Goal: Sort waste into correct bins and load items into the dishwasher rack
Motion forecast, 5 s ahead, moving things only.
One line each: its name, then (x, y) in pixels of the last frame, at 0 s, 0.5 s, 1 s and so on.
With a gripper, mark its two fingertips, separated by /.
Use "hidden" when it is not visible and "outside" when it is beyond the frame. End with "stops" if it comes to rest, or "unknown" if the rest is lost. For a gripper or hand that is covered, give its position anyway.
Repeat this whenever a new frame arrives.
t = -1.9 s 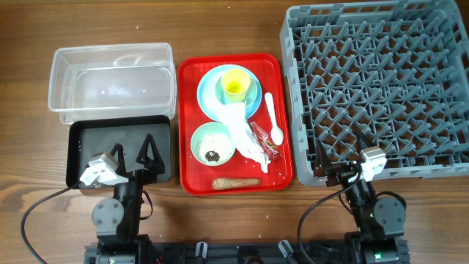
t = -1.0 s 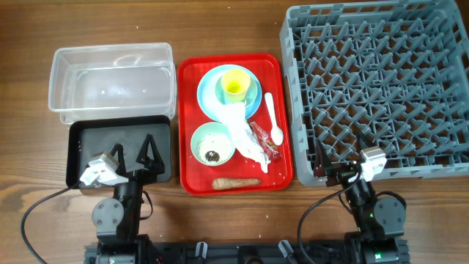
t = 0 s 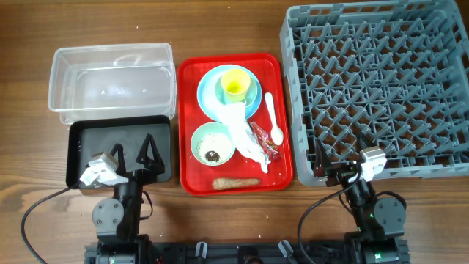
robot's left gripper: (119, 145)/(148, 136) (119, 145)/(148, 136) (119, 145)/(148, 136) (144, 146)/(161, 139) (132, 161)/(160, 137) (164, 156)/(164, 156) (203, 153)/(203, 153) (244, 153)/(244, 153) (237, 146)/(238, 146) (244, 154)/(244, 154) (237, 157)/(237, 157)

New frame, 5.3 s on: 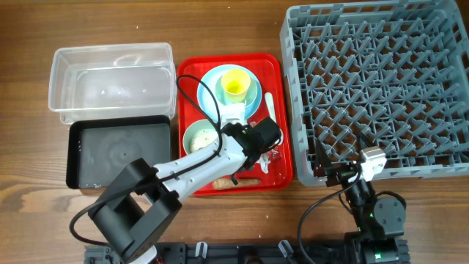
light green bowl: (205, 141) (205, 141) (204, 141) (204, 141) (204, 141) (204, 142) (202, 146) hidden hidden (168, 155) (147, 147)
dark brown food lump: hidden hidden hidden hidden hidden hidden hidden hidden hidden (169, 165) (147, 154)
white rice: (206, 144) (206, 144) hidden hidden hidden (205, 144) hidden hidden hidden (168, 158) (144, 153)
robot's left gripper: (225, 160)/(225, 160) (229, 153)/(238, 152) (221, 141)/(233, 139) (222, 141)/(231, 140) (221, 143)/(229, 143) (222, 144)/(227, 144) (221, 145)/(221, 145) (201, 135)/(202, 135) (173, 133)/(173, 133) (186, 148)/(186, 148) (162, 137)/(162, 137)

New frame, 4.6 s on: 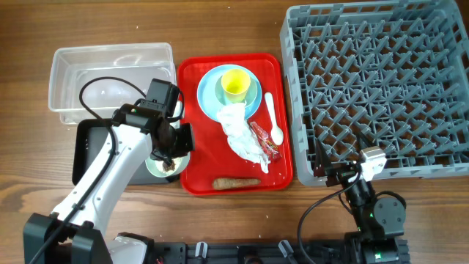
light green bowl: (168, 155) (142, 144) (130, 138) (128, 134) (125, 131) (129, 129) (136, 132) (173, 132) hidden (209, 139) (208, 139)
dark brown food lump: (169, 165) (142, 151) (126, 152) (117, 161) (108, 171) stops
white rice: (168, 158) (137, 152) (124, 151) (123, 155) stops
robot's left gripper: (187, 150)/(187, 150) (153, 133)/(153, 133) (127, 130)/(127, 130) (130, 123)/(130, 123) (116, 123)/(116, 123) (120, 122)/(120, 122) (123, 125)/(123, 125) (173, 126)/(173, 126) (223, 148)/(223, 148) (222, 142)/(223, 142) (212, 153)/(220, 155)

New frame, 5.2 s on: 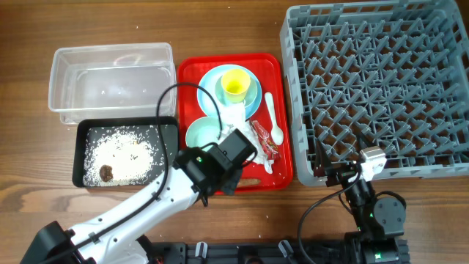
robot's left gripper: (218, 169)/(226, 173) (229, 172)/(239, 185) (233, 171)/(242, 186) (232, 174)/(241, 188) (233, 174)/(242, 189) (236, 171)/(244, 186) (234, 175)/(241, 188) (230, 171)/(236, 183) (231, 179)/(233, 183) (236, 172)/(238, 176) (187, 139)/(192, 140)

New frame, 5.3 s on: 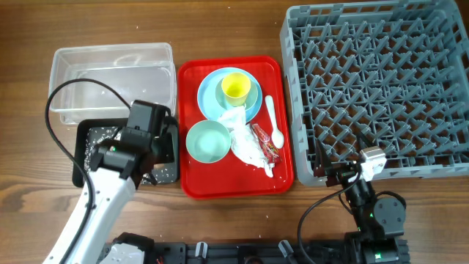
light green bowl: (208, 142) (208, 142) (208, 142) (208, 142) (208, 142) (208, 142) (208, 147) (207, 153) stops
robot's left gripper: (153, 145)/(158, 145) (160, 150)/(165, 149) (163, 148)/(168, 148) (161, 152)/(171, 151) (165, 140)/(177, 138) (210, 133)/(211, 133) (215, 154)/(215, 154) (202, 168)/(202, 168) (229, 129)/(251, 126) (239, 125)/(263, 135) (231, 127)/(255, 142)

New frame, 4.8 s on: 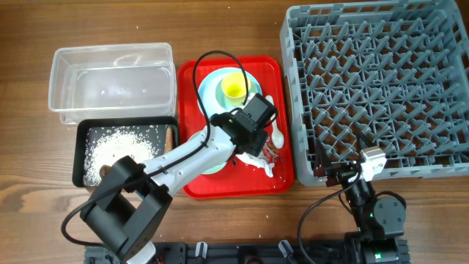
crumpled white napkin: (246, 141) (246, 141) (246, 141) (243, 137) (239, 133) (221, 114) hidden (135, 89) (138, 89) stops
robot's left gripper: (232, 126)/(256, 138) (231, 132)/(254, 149) (229, 130)/(252, 147) (239, 142)/(244, 146) (236, 131)/(236, 131) (154, 89)/(154, 89) (120, 85)/(120, 85) (113, 87)/(137, 73) (114, 82)/(124, 76) (118, 88)/(142, 73) (171, 114)/(191, 101)

